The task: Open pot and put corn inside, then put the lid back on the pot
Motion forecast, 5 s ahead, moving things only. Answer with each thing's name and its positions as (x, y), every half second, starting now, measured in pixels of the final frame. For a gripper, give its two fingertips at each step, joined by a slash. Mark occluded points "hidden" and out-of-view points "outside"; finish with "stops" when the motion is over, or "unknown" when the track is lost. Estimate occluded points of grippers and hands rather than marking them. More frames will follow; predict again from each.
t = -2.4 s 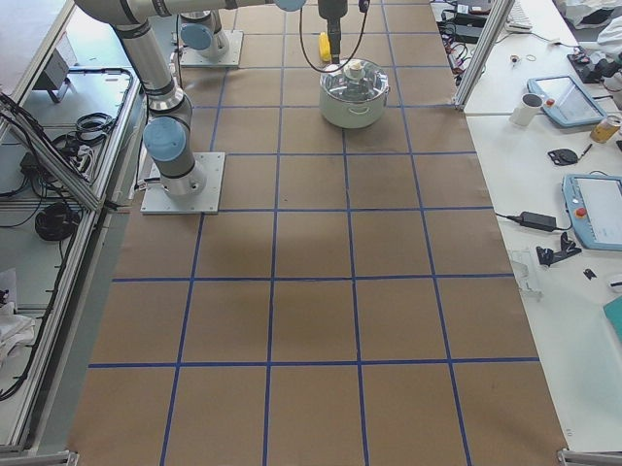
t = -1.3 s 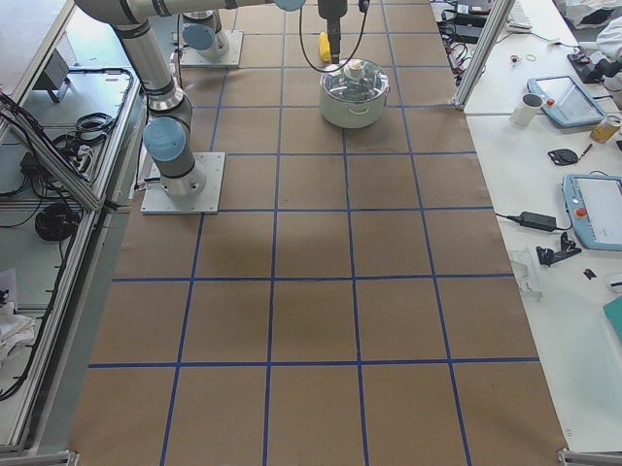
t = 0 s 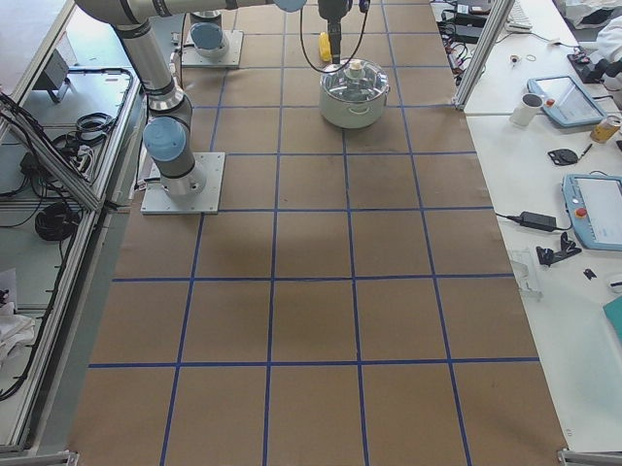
yellow corn cob: (325, 47) (325, 47) (325, 47) (325, 47) (325, 47) (325, 47) (325, 47) (325, 46) (326, 44) (326, 39) (332, 30)
robot's left gripper: (318, 16)/(337, 23) (318, 29)/(337, 32) (312, 38)/(332, 40) (312, 40)/(331, 42) (313, 43)/(332, 45) (312, 46)/(330, 49) (314, 49)/(328, 50) (317, 48)/(326, 49) (317, 47)/(325, 48) (316, 45)/(322, 46) (327, 29)/(333, 29)
robot's right gripper: (337, 47)/(337, 65) (338, 47)/(339, 64) (366, 38)/(365, 57) (369, 49)/(369, 66) (362, 58)/(363, 74) (360, 66)/(362, 80) (360, 67)/(361, 80) (359, 68)/(360, 79) (358, 68)/(360, 79) (358, 69)/(359, 78) (359, 65)/(360, 73)

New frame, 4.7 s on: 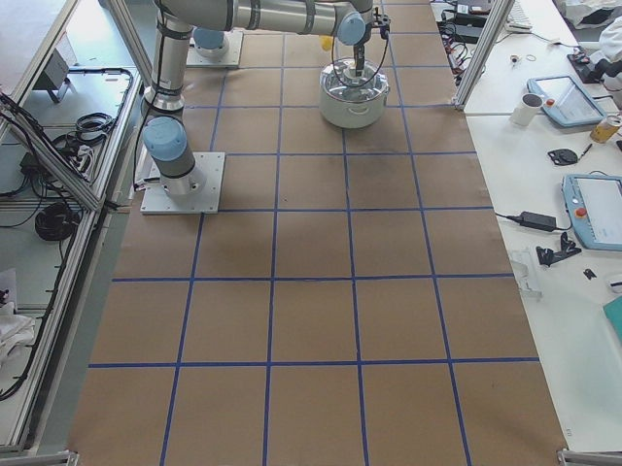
glass pot lid: (355, 80) (357, 68) (354, 65) (347, 68) (344, 69) (341, 71) stops
yellow corn cob: (327, 37) (337, 24) (349, 19) (362, 24) (362, 41) (363, 58) (363, 73) (360, 76) (357, 79) (355, 82) (354, 86)
robot's left gripper: (319, 39)/(325, 40) (331, 22)/(337, 22) (338, 17)/(344, 17) (354, 23)/(362, 22) (369, 47)/(377, 46) (362, 62)/(371, 61) (357, 73)/(365, 72) (356, 75)/(364, 74) (352, 77)/(360, 77) (347, 81)/(355, 81) (341, 78)/(362, 77)
robot's right gripper: (358, 69)/(359, 78) (361, 57)/(362, 66) (357, 48)/(357, 58) (351, 51)/(352, 61) (346, 53)/(346, 63) stops

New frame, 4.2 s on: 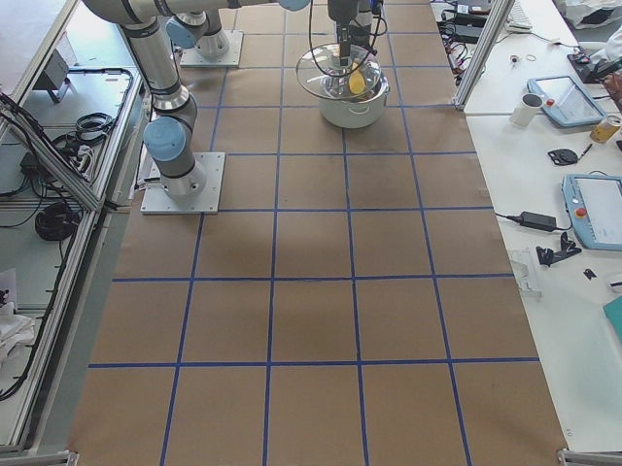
glass pot lid: (338, 72) (339, 72) (340, 72) (341, 73) (351, 71) (358, 67) (361, 67) (357, 73) (354, 77) stops
robot's left gripper: (350, 79)/(358, 78) (344, 81)/(357, 80) (341, 74)/(364, 72) (346, 55)/(370, 53) (346, 19)/(370, 18) outside outside outside outside outside outside
robot's right gripper: (343, 55)/(345, 65) (343, 55)/(345, 65) (343, 55)/(345, 65) (345, 56)/(347, 66) (356, 56)/(358, 66) (367, 50)/(368, 58) (365, 57)/(366, 65) (360, 62)/(361, 70) (359, 66)/(359, 74) stops

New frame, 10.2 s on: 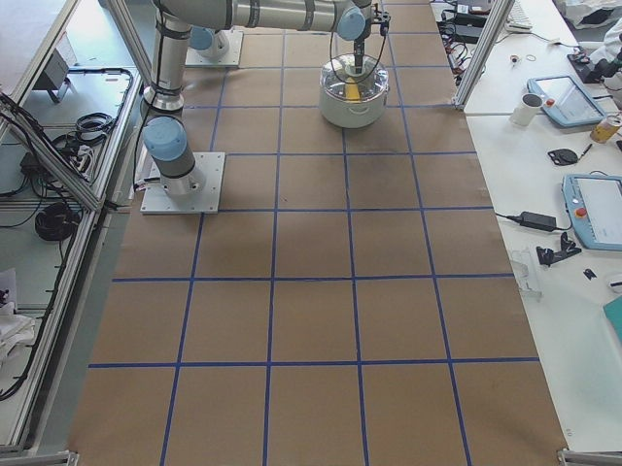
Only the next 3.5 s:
robot's right gripper: (359, 67)/(359, 75) (358, 70)/(357, 78) (357, 71)/(357, 79) (359, 65)/(359, 78) (357, 51)/(356, 66) (336, 51)/(336, 68) (331, 52)/(332, 70) (330, 52)/(331, 69)

